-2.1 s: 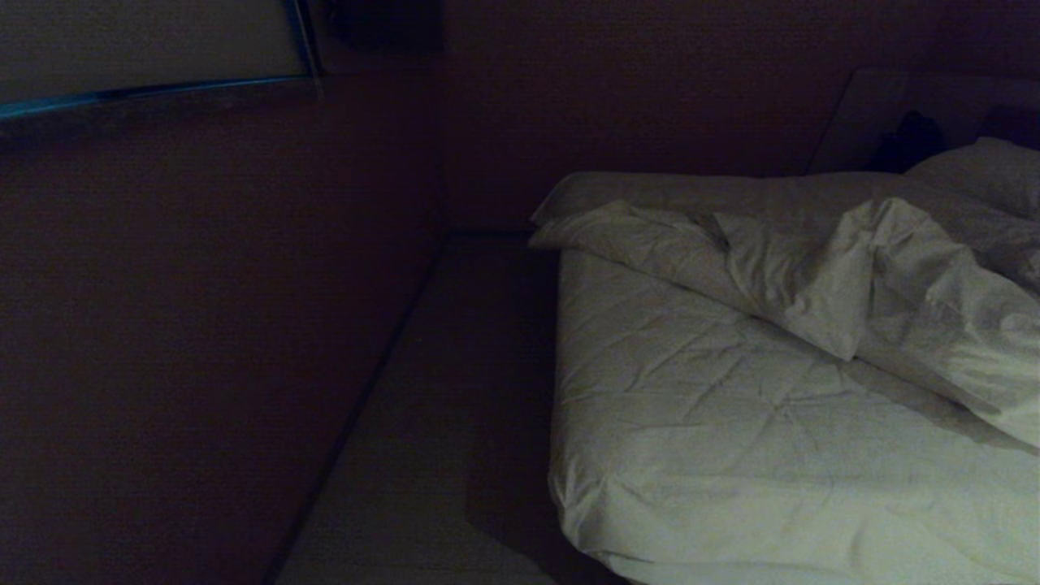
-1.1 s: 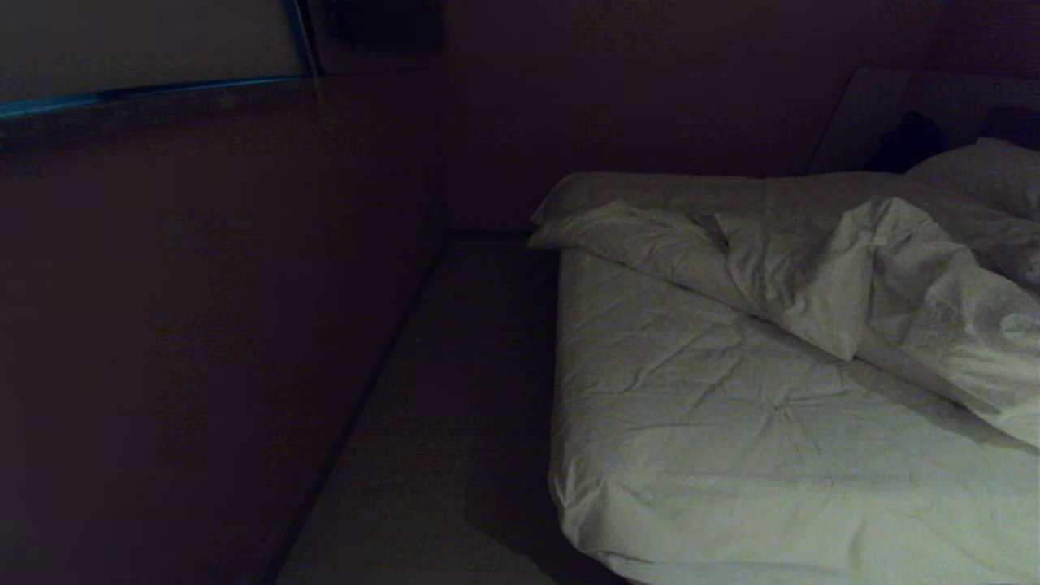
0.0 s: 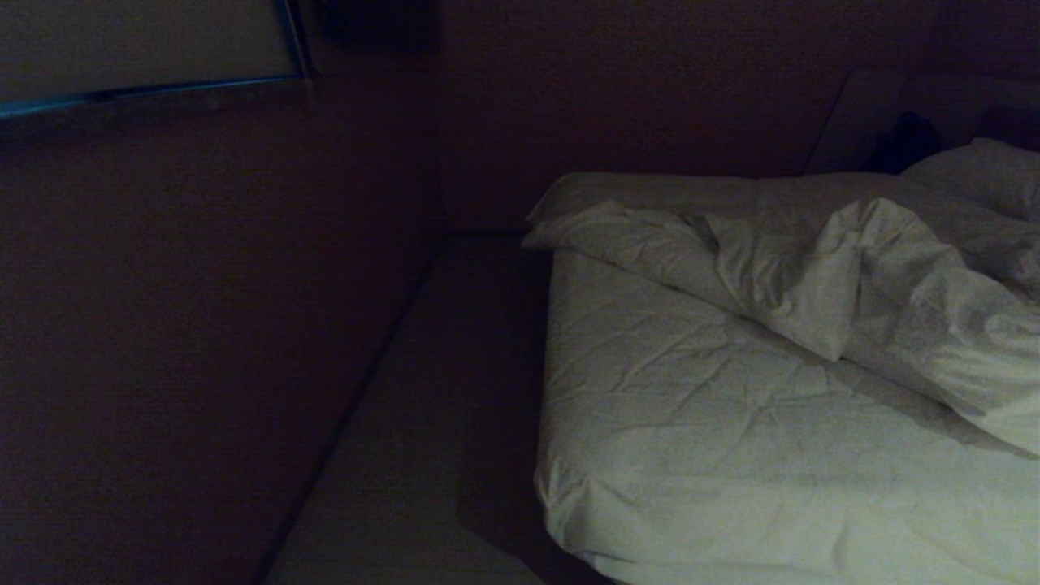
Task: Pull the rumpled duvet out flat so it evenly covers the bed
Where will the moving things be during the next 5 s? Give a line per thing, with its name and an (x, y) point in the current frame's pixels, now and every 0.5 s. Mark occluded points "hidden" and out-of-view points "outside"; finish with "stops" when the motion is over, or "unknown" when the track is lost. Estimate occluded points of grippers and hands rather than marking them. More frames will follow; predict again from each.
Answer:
white duvet: (856, 271) (837, 281) (818, 288) (801, 292) (777, 296) (746, 299) (706, 299) (662, 299) (619, 299) (578, 299) (538, 299)

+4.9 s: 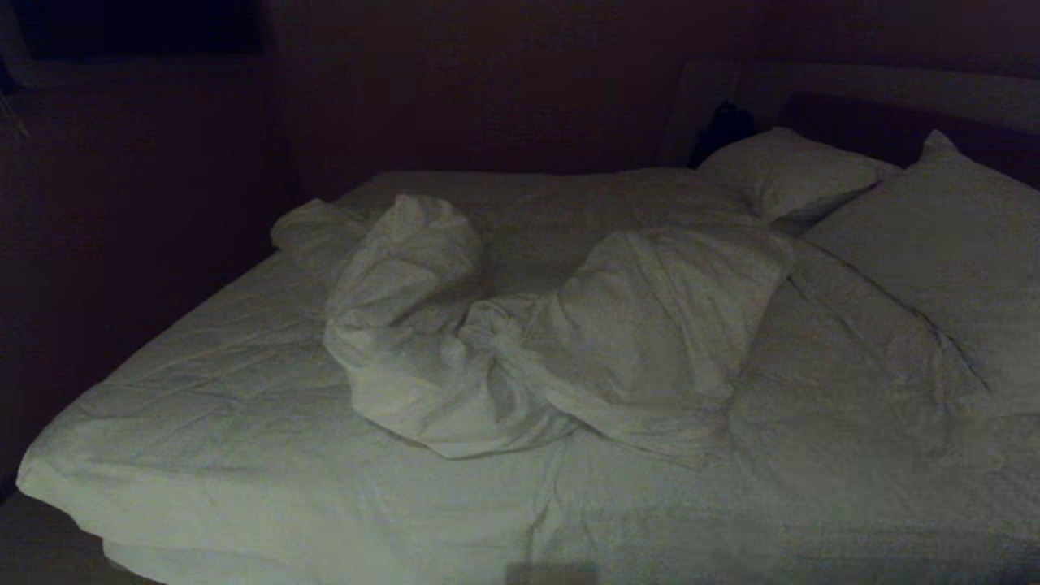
white duvet: (549, 299) (508, 299) (485, 299) (491, 305) (484, 322) stops

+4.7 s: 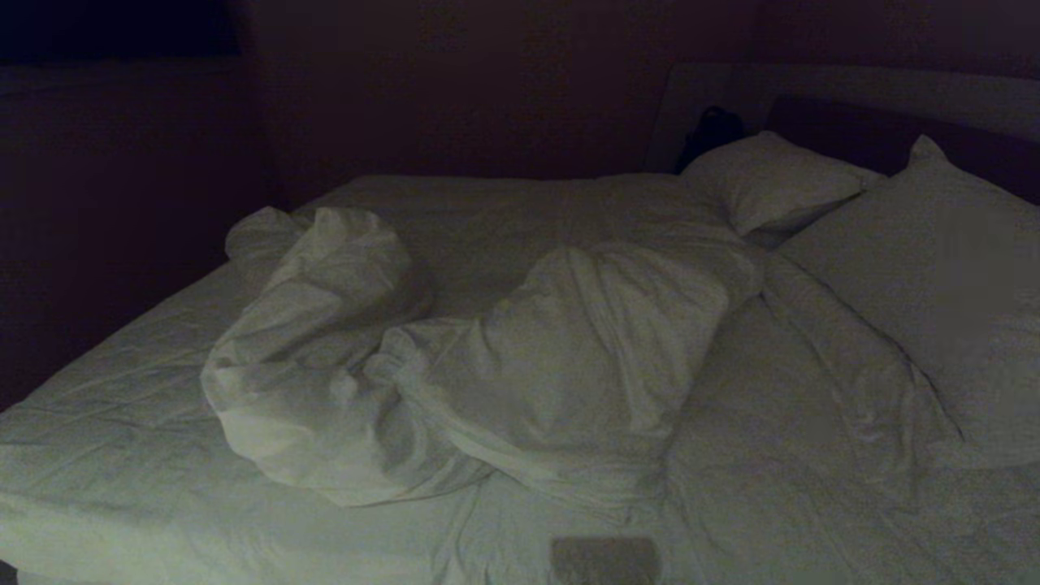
robot's right gripper: outside outside outside outside outside (972, 220) (874, 246) (807, 244) (766, 256) (743, 275) (734, 292)

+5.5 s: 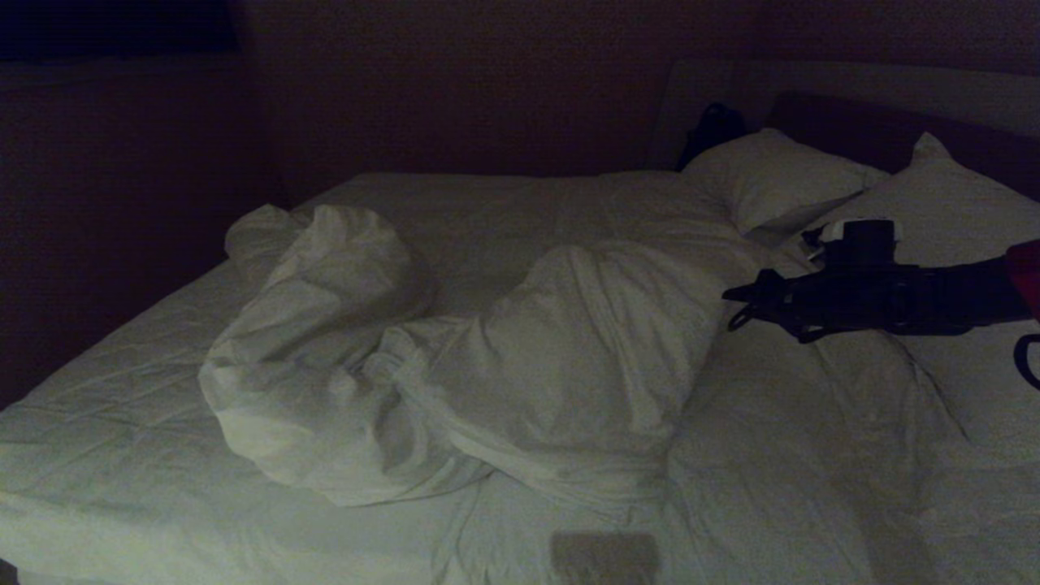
robot's right gripper: (736, 297) (726, 308) (712, 318) (699, 321) (683, 328) stops

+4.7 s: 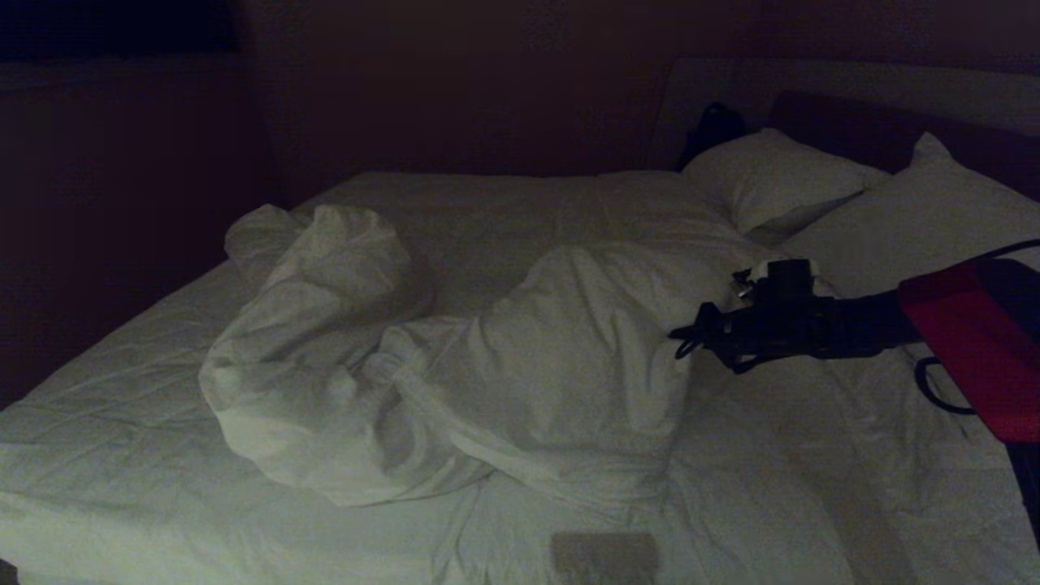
white duvet: (481, 328) (481, 328) (483, 330) (490, 333) (505, 337) (519, 340) (535, 346) (557, 358) (578, 371) (590, 379) (590, 384)
robot's right gripper: (677, 331) (681, 326) (694, 304) (710, 284) (737, 267) (768, 251) (817, 252) (861, 275) (893, 300) (908, 330) (912, 348)

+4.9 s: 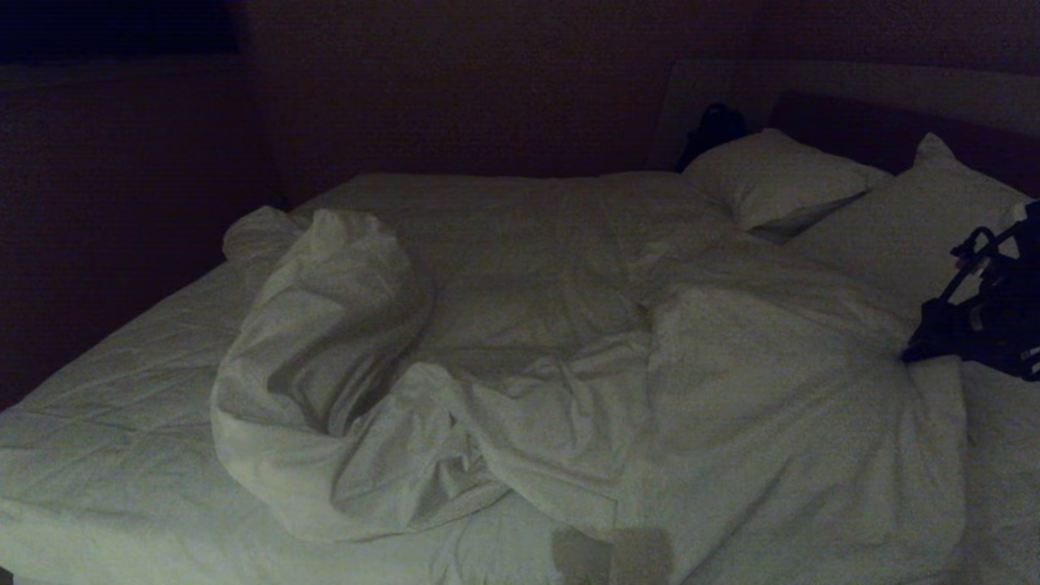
robot's right gripper: (910, 344) (913, 352) (909, 354) (912, 358) (944, 397) (1009, 456) (1036, 514) (1021, 552) outside (999, 582) (985, 566)

